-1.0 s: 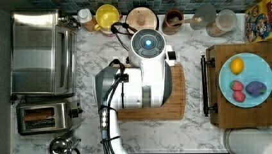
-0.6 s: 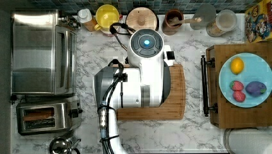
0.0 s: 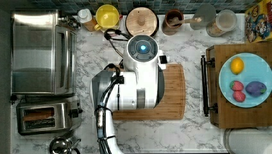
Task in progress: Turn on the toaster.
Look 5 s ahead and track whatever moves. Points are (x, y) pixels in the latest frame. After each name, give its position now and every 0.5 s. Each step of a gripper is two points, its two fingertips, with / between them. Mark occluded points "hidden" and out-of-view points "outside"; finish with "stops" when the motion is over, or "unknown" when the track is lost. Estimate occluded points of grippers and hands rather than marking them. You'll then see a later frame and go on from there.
gripper: (136, 75)/(133, 73) (118, 82)/(114, 81) (93, 96)/(89, 96) (84, 114)/(80, 114) (80, 114)/(76, 114) (78, 114)/(74, 114) (77, 114)/(74, 115) (78, 113)/(75, 113) (80, 112)/(77, 112) (81, 111)/(78, 111) (83, 109)/(79, 109)

